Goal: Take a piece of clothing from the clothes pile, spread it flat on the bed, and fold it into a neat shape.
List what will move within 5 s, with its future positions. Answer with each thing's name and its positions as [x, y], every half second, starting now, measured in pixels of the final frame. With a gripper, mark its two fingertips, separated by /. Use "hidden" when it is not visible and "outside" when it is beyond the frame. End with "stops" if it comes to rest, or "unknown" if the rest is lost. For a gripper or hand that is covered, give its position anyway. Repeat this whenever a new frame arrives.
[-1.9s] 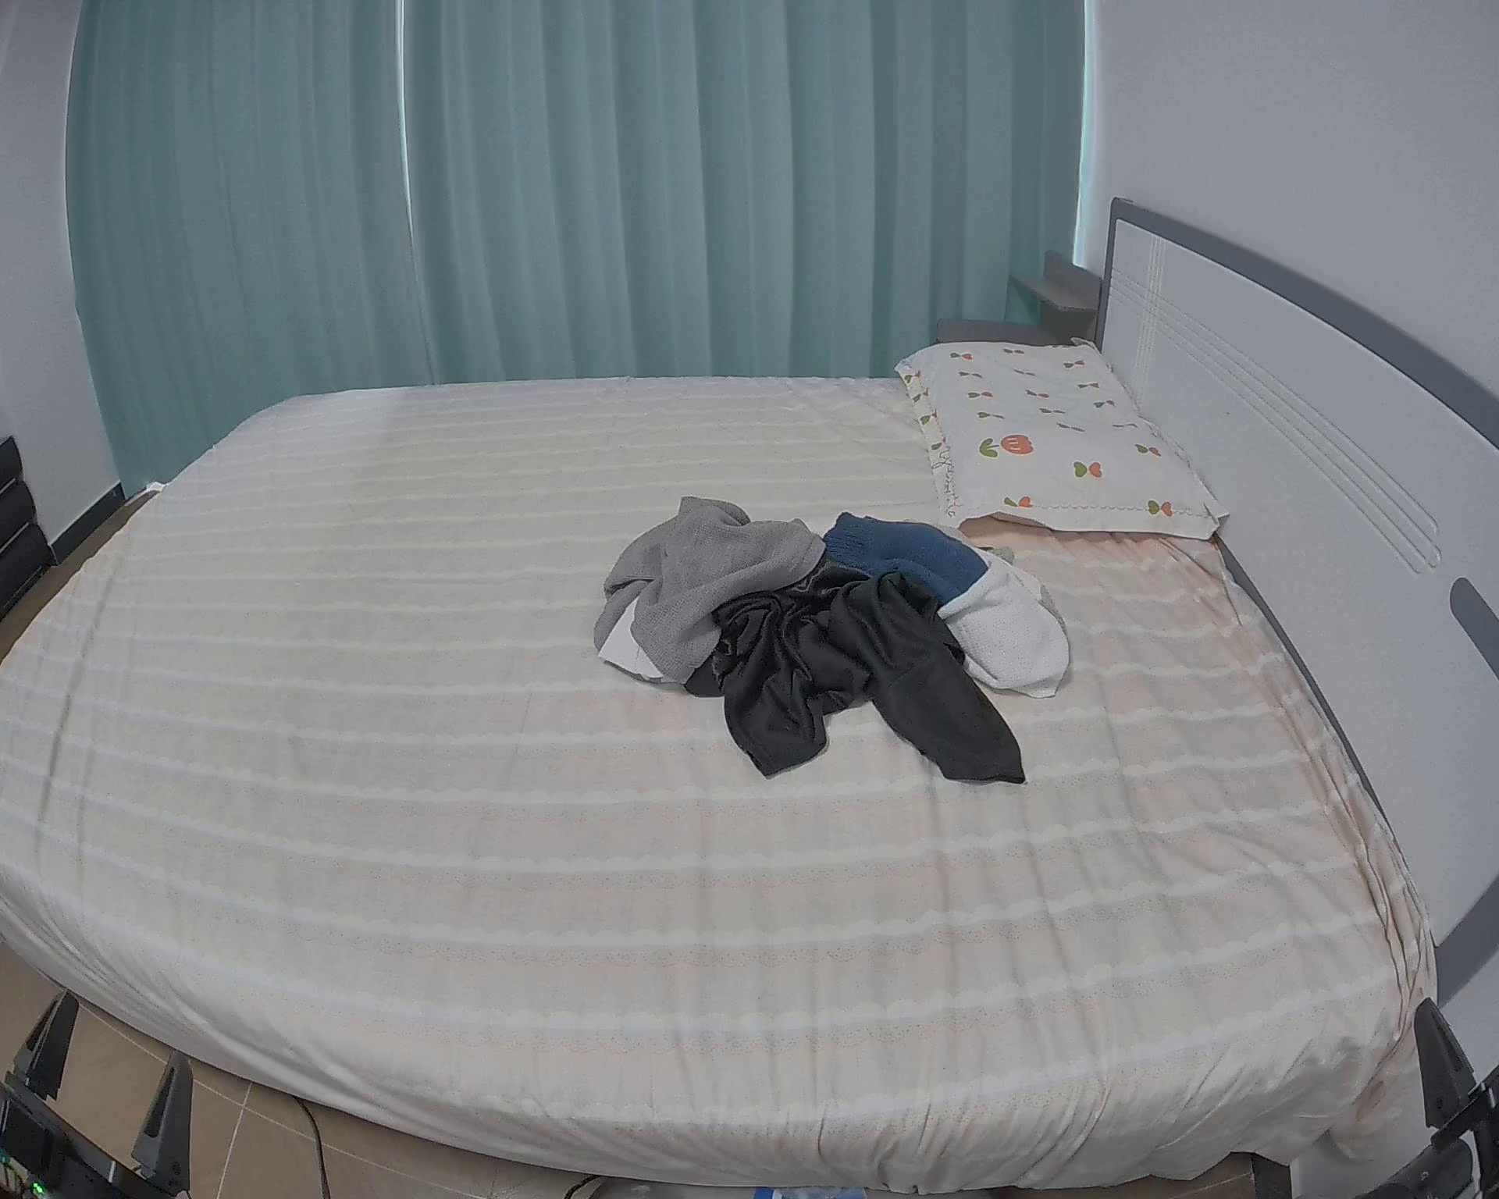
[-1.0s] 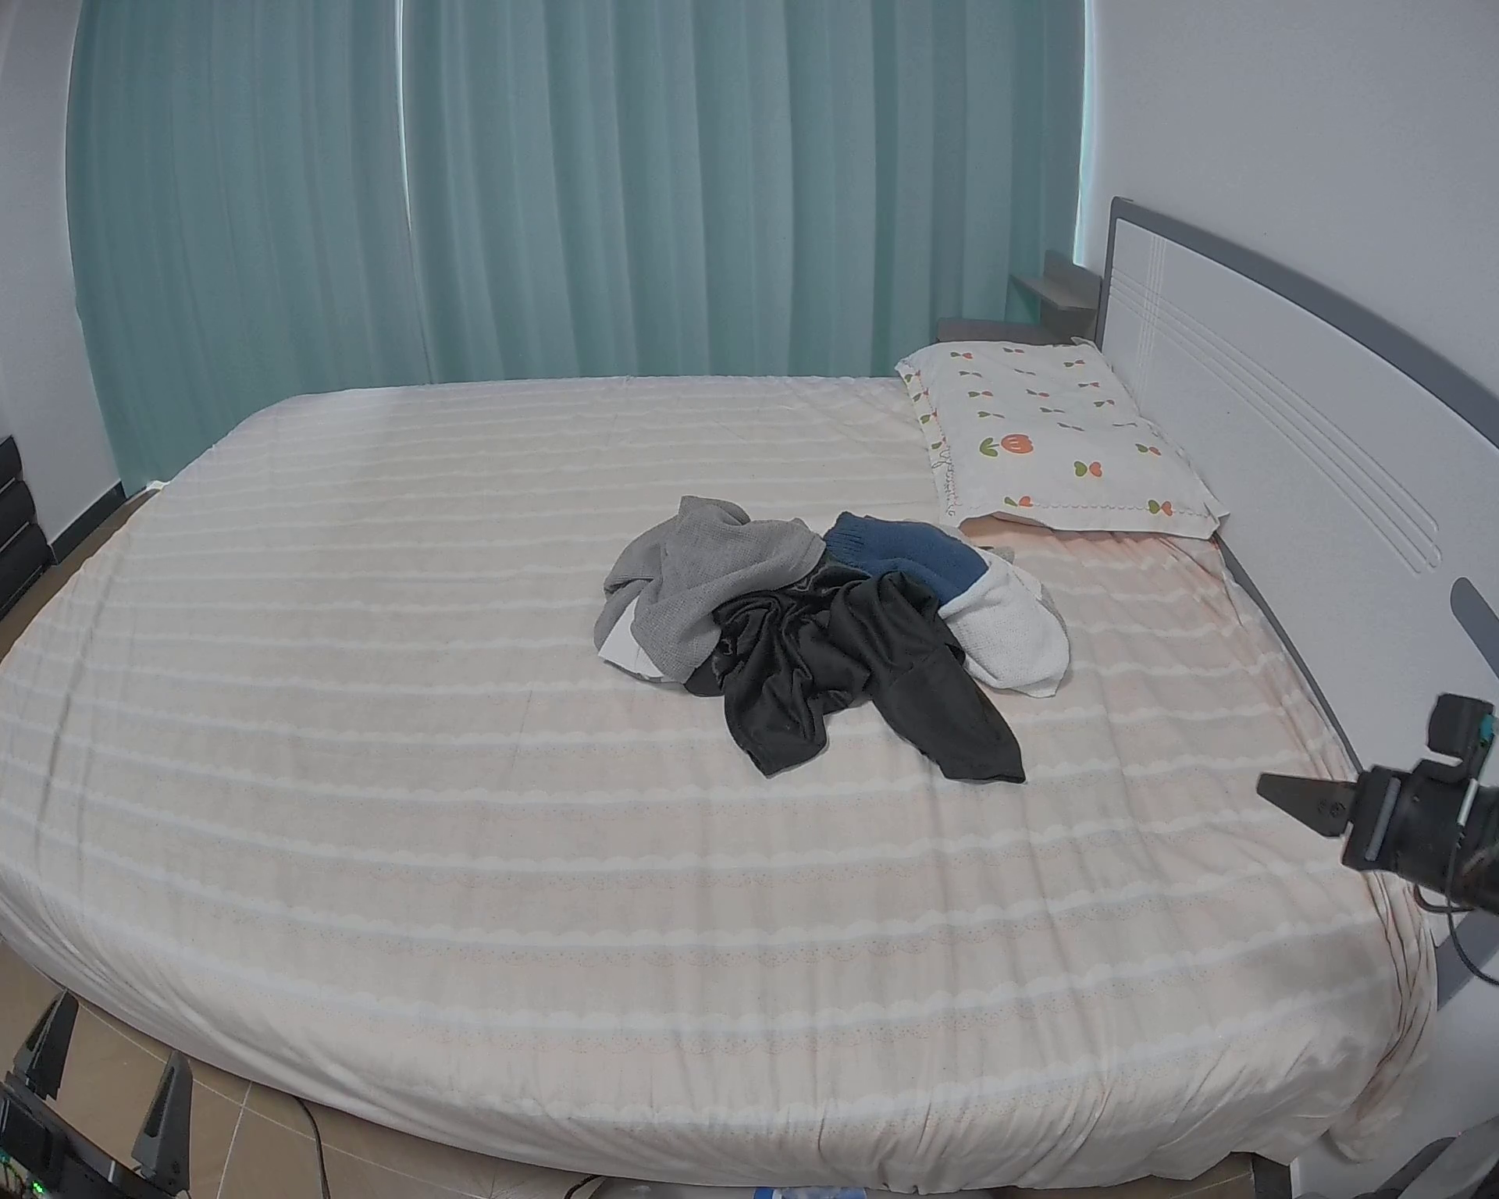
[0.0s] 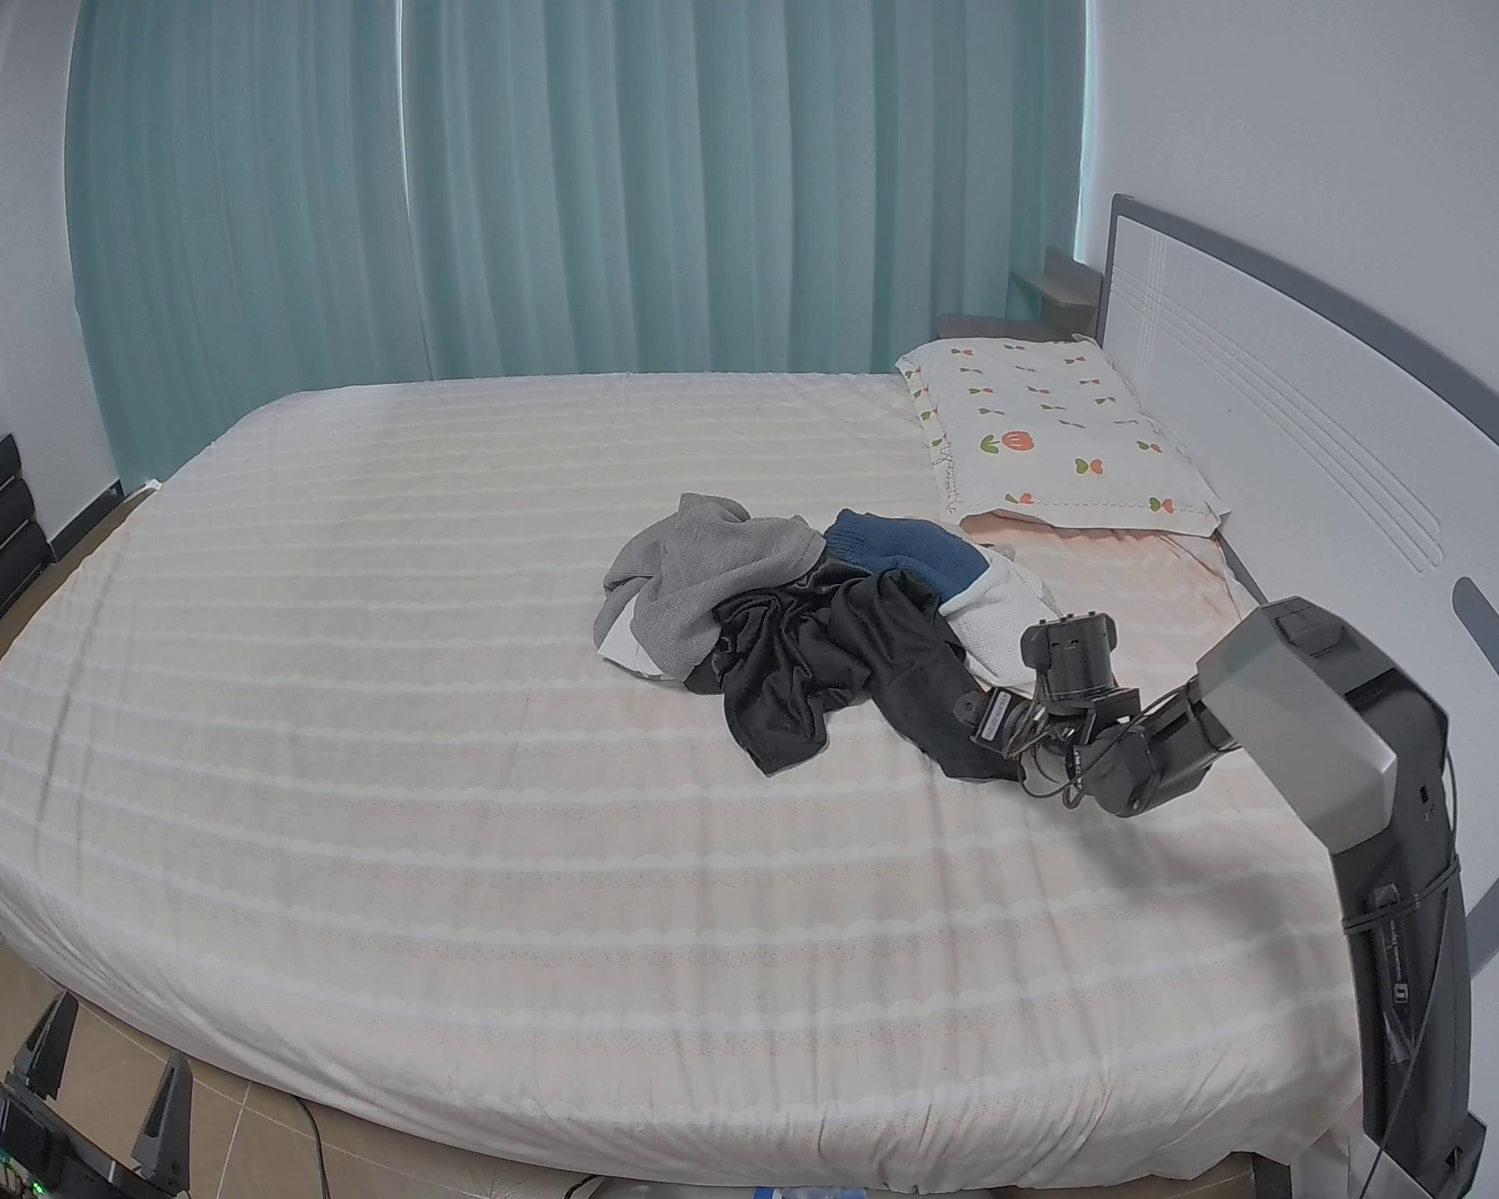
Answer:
black T-shirt: [860, 665] [860, 665] [862, 665] [883, 684] [909, 706] [935, 729] [960, 752] [963, 745] [966, 739] [971, 734] [981, 729]
robot's left gripper: [75, 998]/[181, 1058] [75, 998]/[181, 1058] [75, 999]/[181, 1058] [75, 998]/[181, 1058] [76, 998]/[183, 1060] [42, 900]/[132, 969] [241, 816]/[349, 881] [534, 821]/[664, 855] [701, 793]/[825, 814] [750, 762]/[866, 775] [729, 748]/[835, 748]
robot's right gripper: [967, 697]/[1047, 733] [952, 717]/[1016, 745] [991, 721]/[996, 724] [1023, 730]/[1028, 734] [1095, 617]/[1098, 622] [1132, 576]/[1133, 582] [1110, 614]/[1111, 619] [1103, 626]/[1106, 631] [1108, 583]/[1110, 589] [1122, 535]/[1123, 541] [1172, 445]/[1172, 452]

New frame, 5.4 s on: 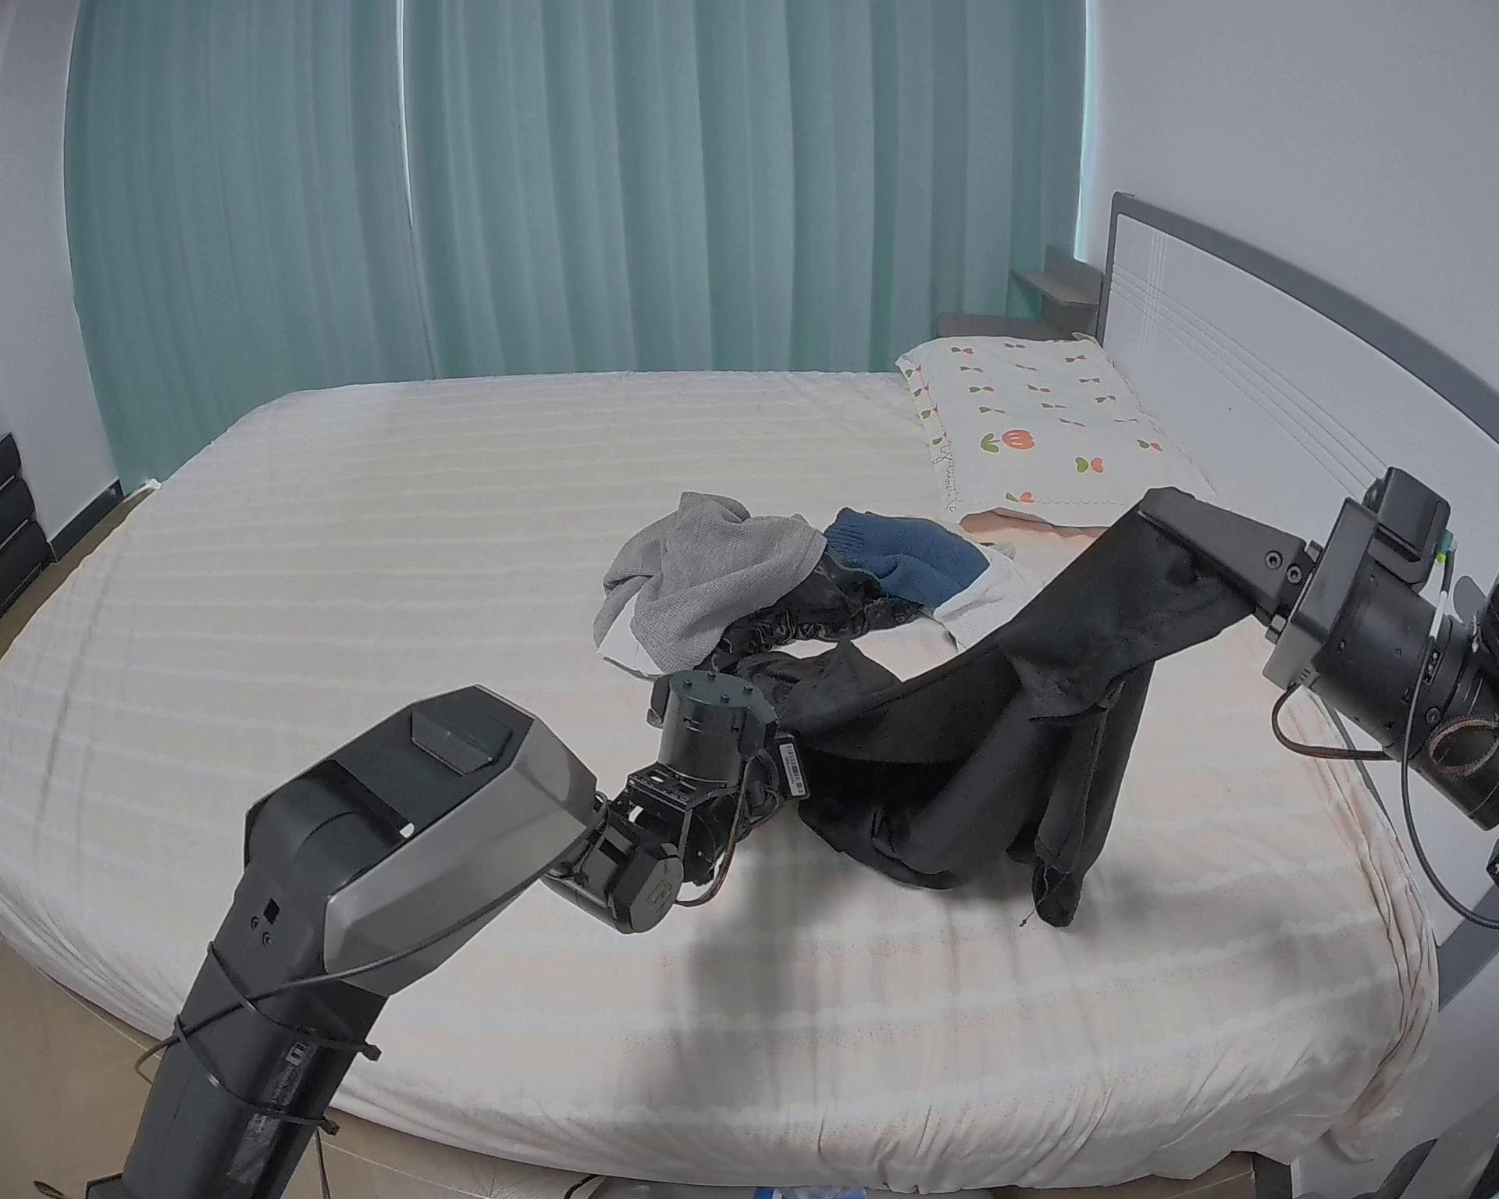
black T-shirt: [988, 726] [946, 775] [899, 660] [856, 754] [842, 787] [847, 779] [852, 770] [867, 773] stops
robot's left gripper: [758, 741]/[772, 738] [710, 685]/[717, 682] [606, 591]/[613, 585] [569, 695]/[575, 689] [559, 766]/[565, 760] [551, 751]/[557, 745] [546, 742]/[552, 736] [536, 727]/[541, 721] [532, 726]/[537, 720] [525, 714]/[530, 707] [522, 714]/[528, 707]
robot's right gripper: [1161, 483]/[1161, 489] [1099, 566]/[1102, 571] [1107, 311]/[1110, 318] [1074, 544]/[1077, 549] [1056, 639]/[1059, 642] [1056, 637]/[1060, 641] [1065, 592]/[1069, 597] [1075, 566]/[1079, 571] [1074, 554]/[1077, 560] [1074, 540]/[1077, 546] [1072, 536]/[1075, 541]

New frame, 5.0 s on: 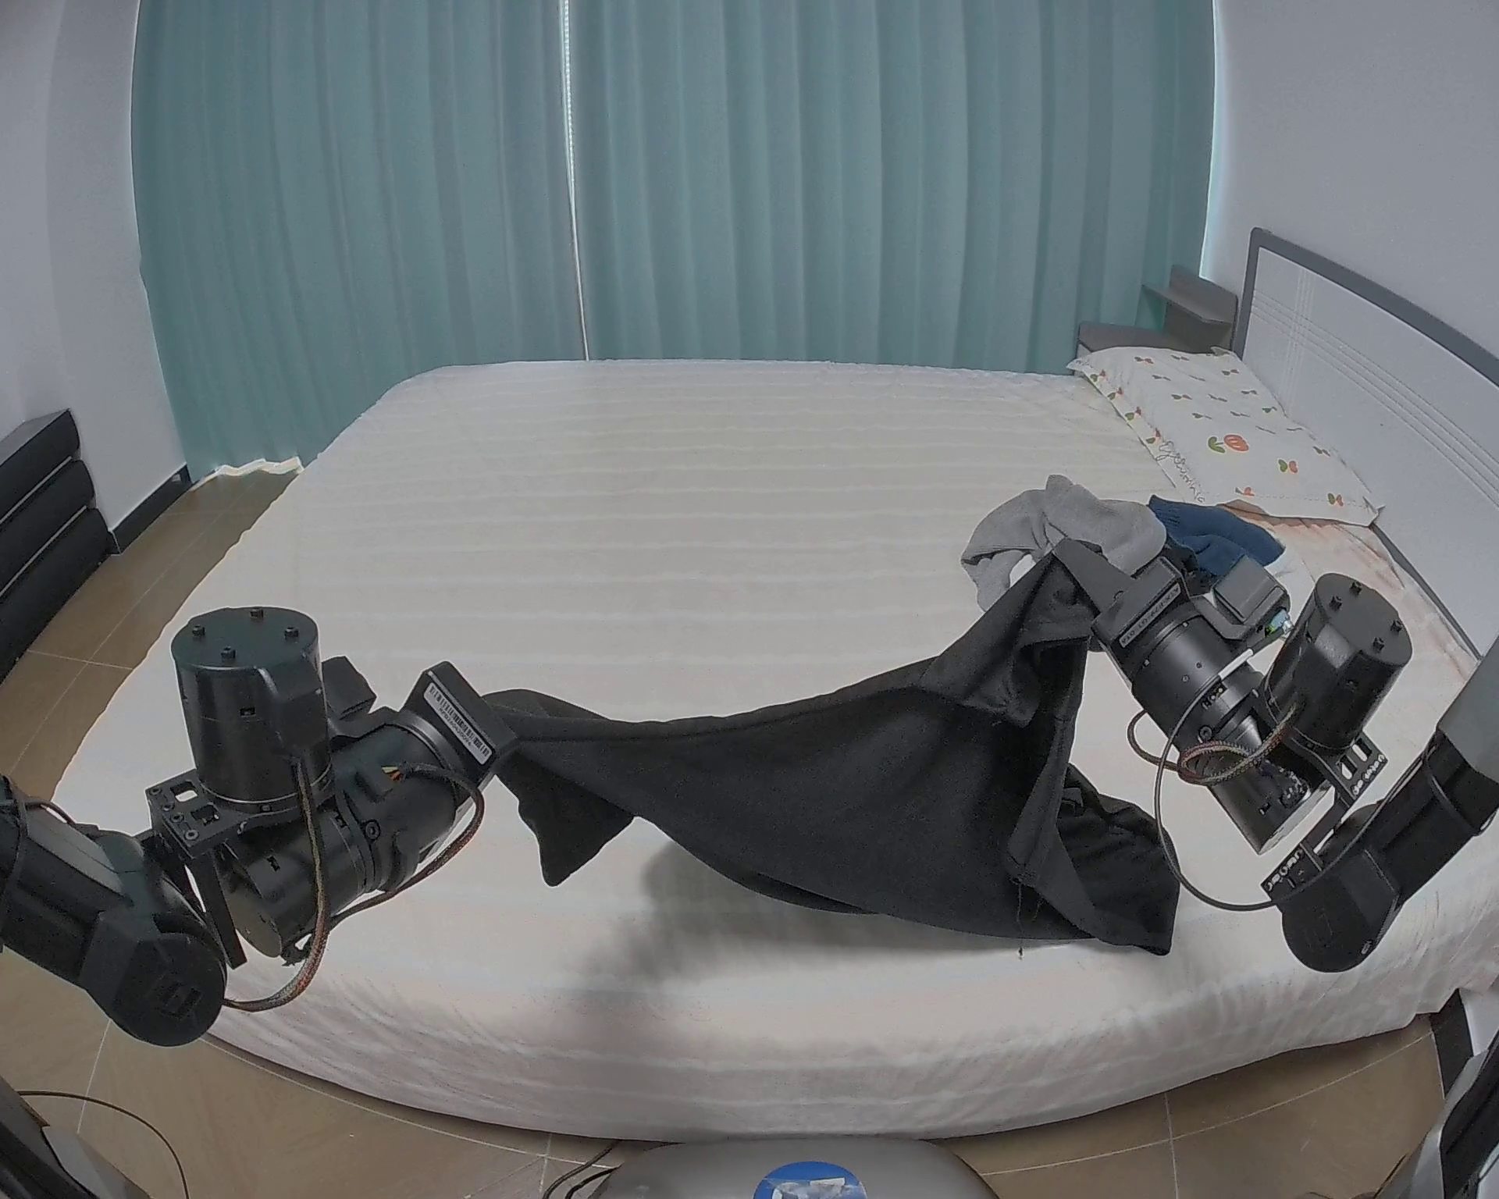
black T-shirt: [867, 785] [852, 789] [876, 780] [857, 602] [862, 628] [829, 700] [822, 787] [820, 846] [818, 860] stops
robot's left gripper: [522, 714]/[528, 707] [514, 716]/[519, 709] [498, 761]/[504, 755] [462, 553]/[468, 544] [523, 459]/[529, 450] [567, 531]/[572, 525] [617, 604]/[622, 598] [593, 718]/[652, 641] [548, 708]/[598, 629] [512, 732]/[567, 661] [530, 774]/[588, 698]
robot's right gripper: [1072, 536]/[1075, 541] [1080, 549]/[1083, 554] [1195, 519]/[1198, 524] [1321, 167]/[1323, 176] [1208, 161]/[1212, 168] [1104, 284]/[1108, 289] [1046, 438]/[1051, 442] [976, 543]/[1047, 589] [1019, 534]/[1078, 592] [1028, 580]/[1086, 637] [1022, 638]/[1084, 691]

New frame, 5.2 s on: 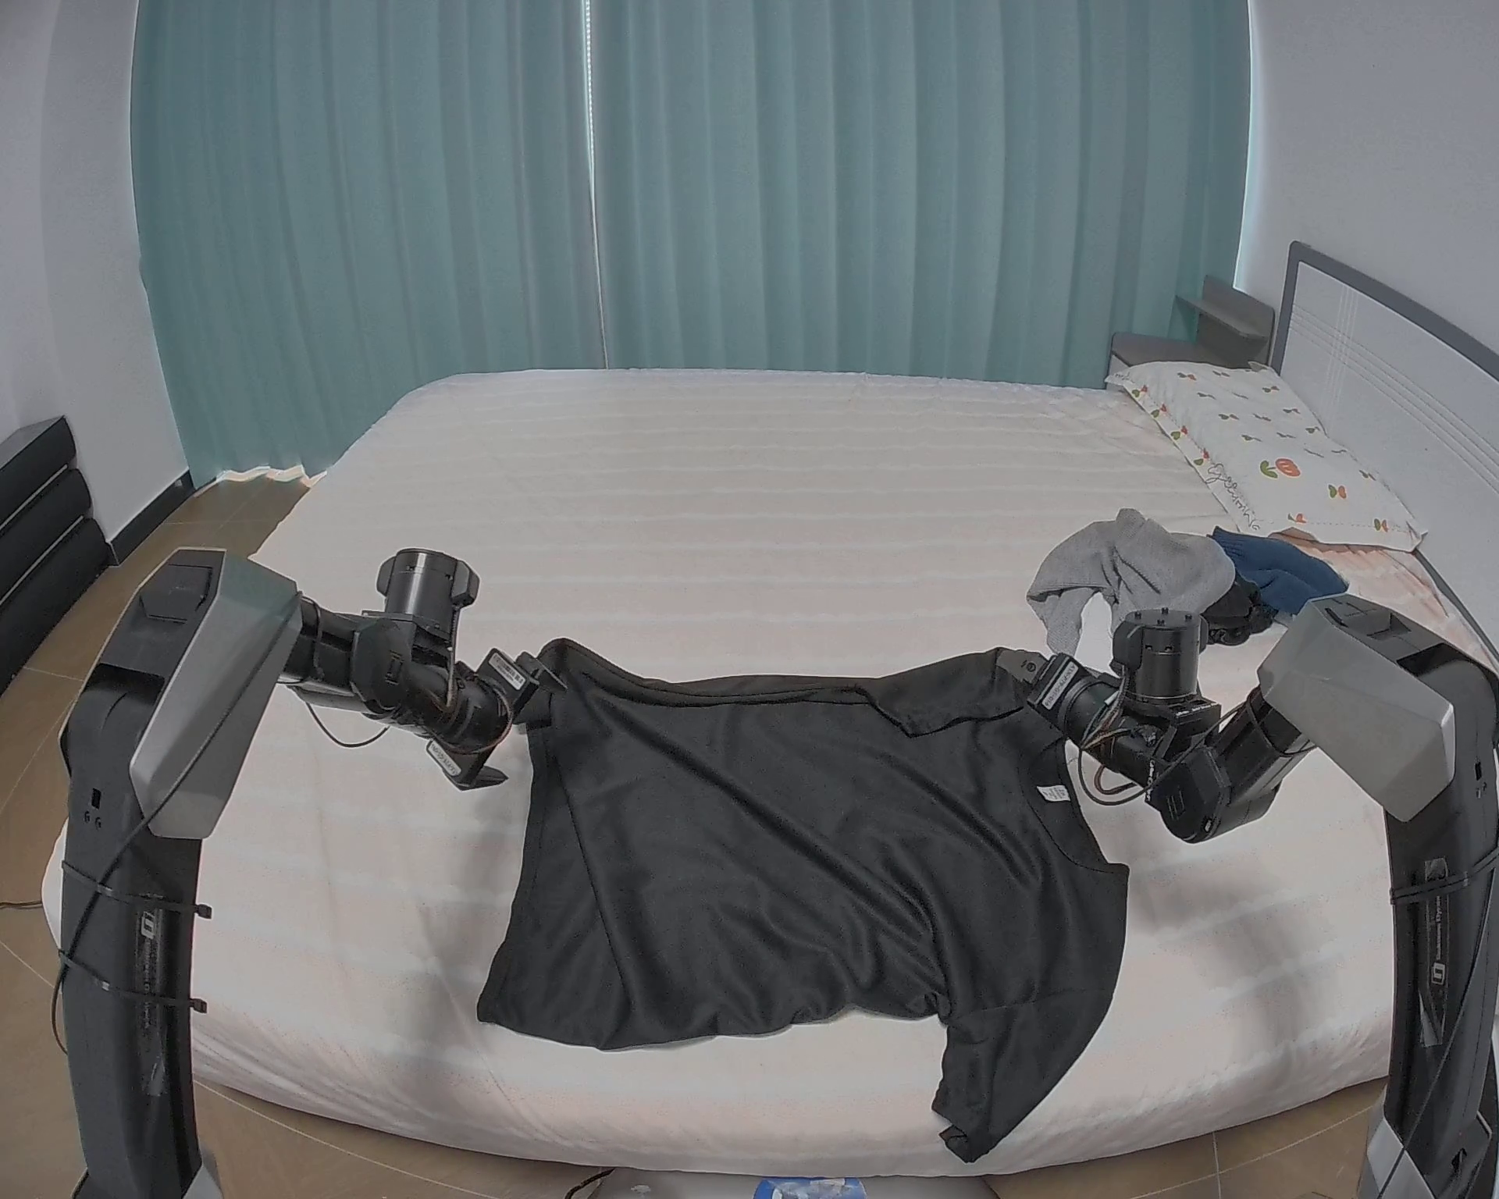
black T-shirt: [810, 855] [810, 855] [810, 853] [810, 848] [810, 843] [810, 847] [810, 850] [810, 845] [809, 832] stops
robot's left gripper: [507, 777]/[564, 697] [474, 803]/[520, 711] [497, 801]/[527, 700] [497, 820]/[527, 718] [496, 824]/[526, 723] [495, 826]/[524, 726] [495, 835]/[525, 735] [500, 860]/[543, 765] [490, 942]/[555, 860] [486, 968]/[566, 901] [481, 982]/[565, 919]
robot's right gripper: [1009, 650]/[1071, 703] [955, 640]/[1017, 699] [933, 658]/[991, 722] [957, 674]/[964, 681] [974, 552]/[977, 556] [942, 585]/[1002, 636] [973, 657]/[1036, 708] [1051, 749]/[1114, 807] [1090, 865]/[1147, 924] [1086, 892]/[1139, 947] [1082, 918]/[1135, 970]

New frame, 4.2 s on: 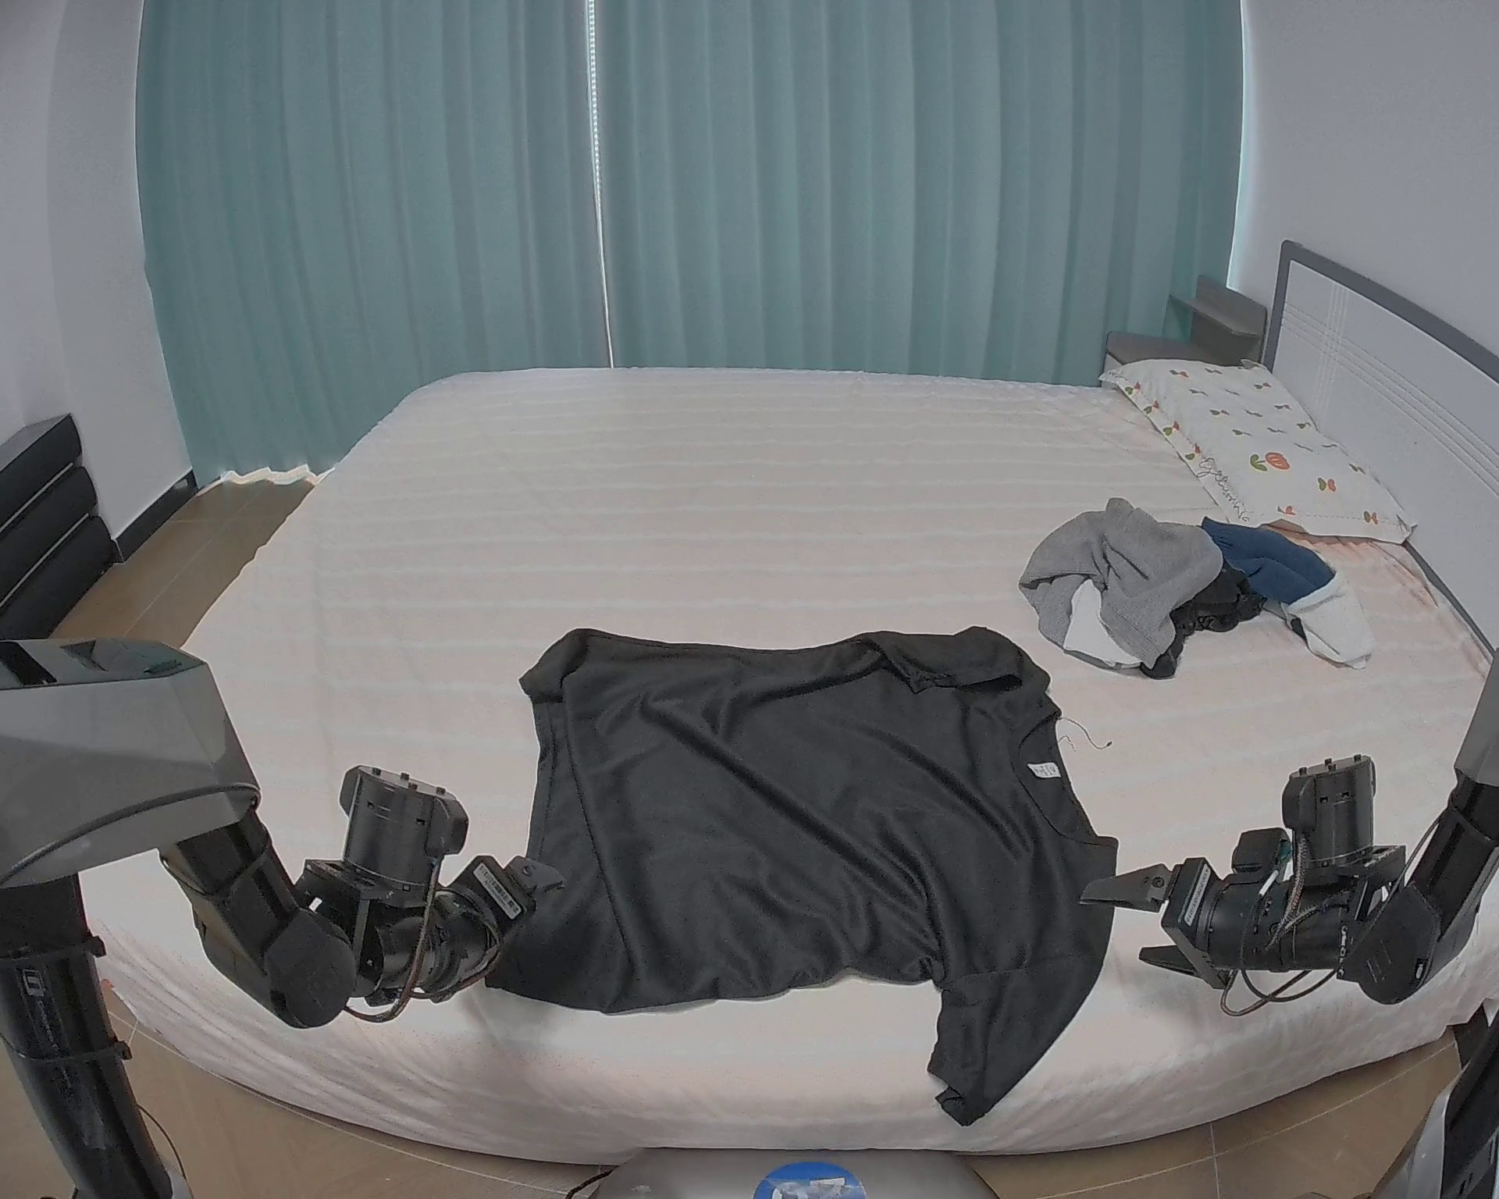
black T-shirt: [808, 827] [808, 824] [808, 822] [808, 820] [805, 812] [802, 805] stops
robot's left gripper: [480, 956]/[554, 881] [481, 973]/[563, 909] [486, 979]/[568, 917] [484, 926]/[488, 922] [432, 853]/[437, 849] [383, 787]/[387, 782] [360, 787]/[364, 782] [359, 795]/[362, 790] [382, 825]/[385, 821] [401, 849]/[404, 844] [414, 875]/[417, 871]
robot's right gripper: [1090, 882]/[1145, 941] [1084, 903]/[1136, 956] [1080, 920]/[1134, 972] [1079, 897]/[1135, 949] [1080, 857]/[1110, 884] [1080, 828]/[1083, 831] [1056, 825]/[1118, 871] [1062, 815]/[1067, 819] [1042, 763]/[1062, 776] [1055, 784]/[1117, 830] [1025, 894]/[1093, 935]

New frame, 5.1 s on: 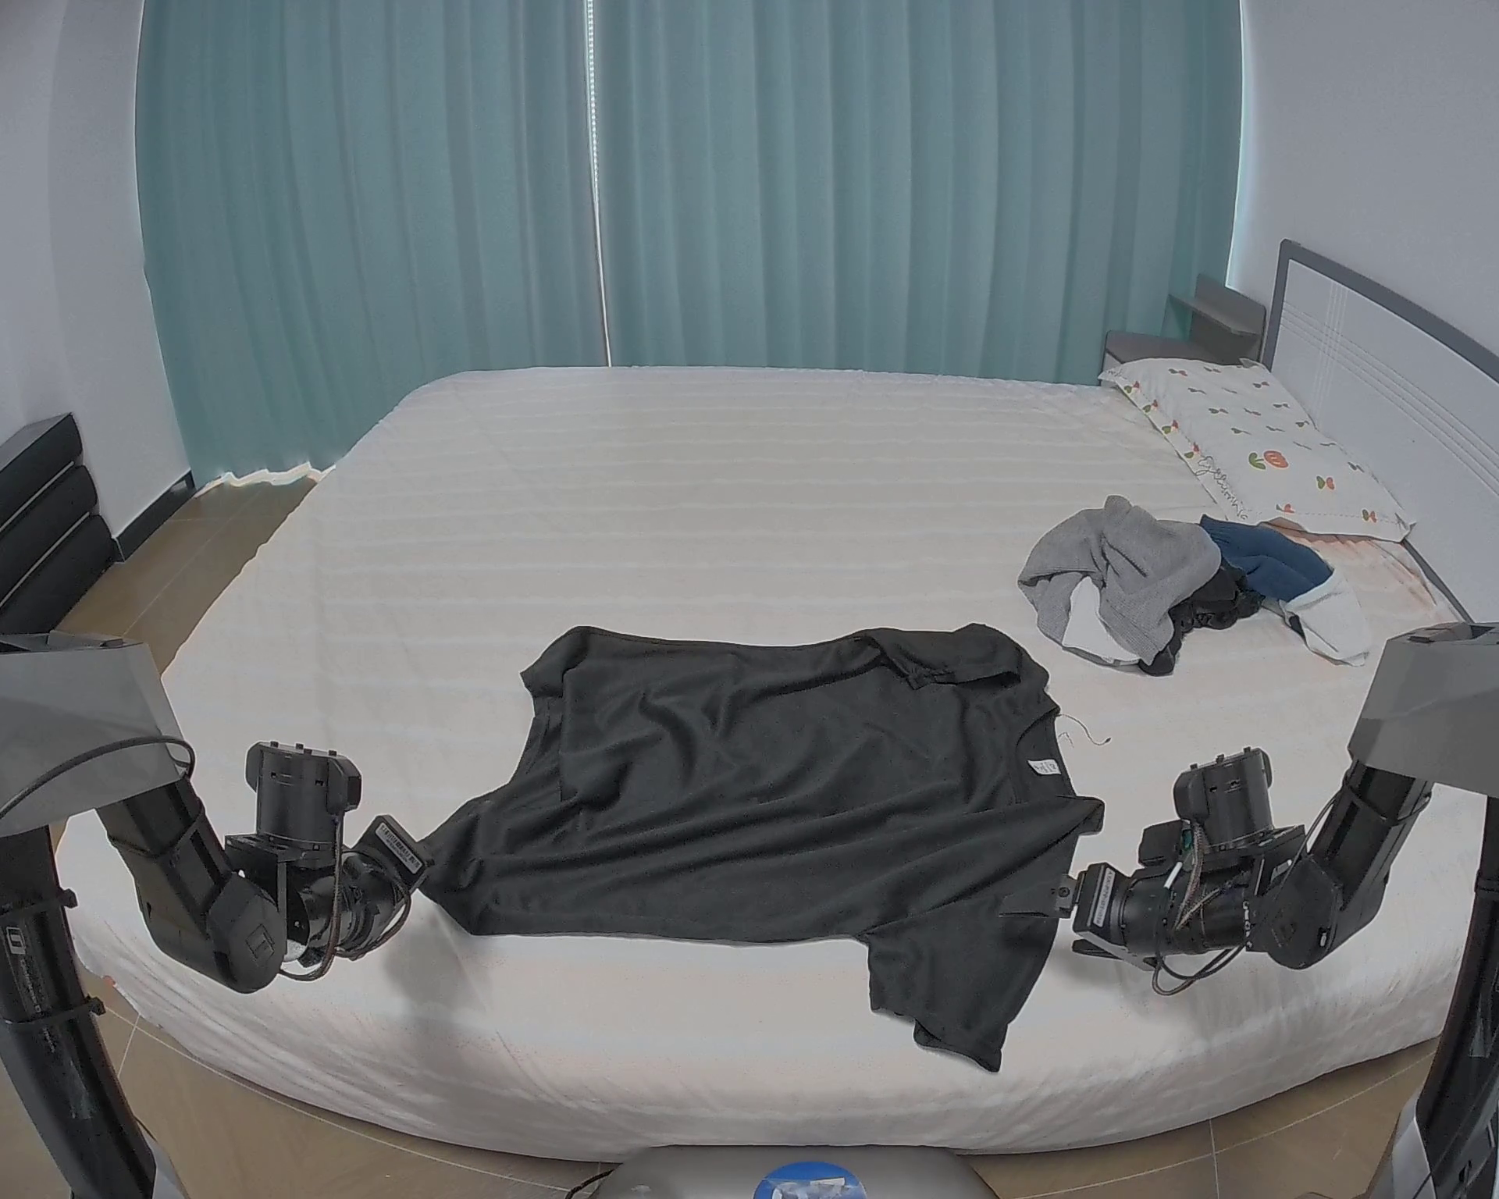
black T-shirt: [794, 803] [794, 803] [799, 813] [805, 845] [810, 873] [807, 878] [801, 880] [805, 881] [829, 886] [837, 908] [839, 920]
robot's left gripper: [415, 878]/[419, 874] [420, 880]/[424, 875] [421, 892]/[425, 888] [424, 987]/[429, 984] [433, 1052]/[439, 1051] [396, 1064]/[497, 1044] [410, 1009]/[509, 968] [411, 979]/[500, 923] [415, 967]/[499, 902] [429, 944]/[507, 871] [449, 874]/[520, 793]
robot's right gripper: [1010, 895]/[1079, 934] [970, 910]/[1045, 940] [1057, 950]/[1062, 952] [1153, 988]/[1157, 988] [1177, 1026]/[1181, 1026] [1145, 1021]/[1199, 1022] [1121, 899]/[1181, 954] [1101, 826]/[1139, 905] [1097, 822]/[1132, 906] [1090, 825]/[1125, 908] [1083, 787]/[1114, 872]

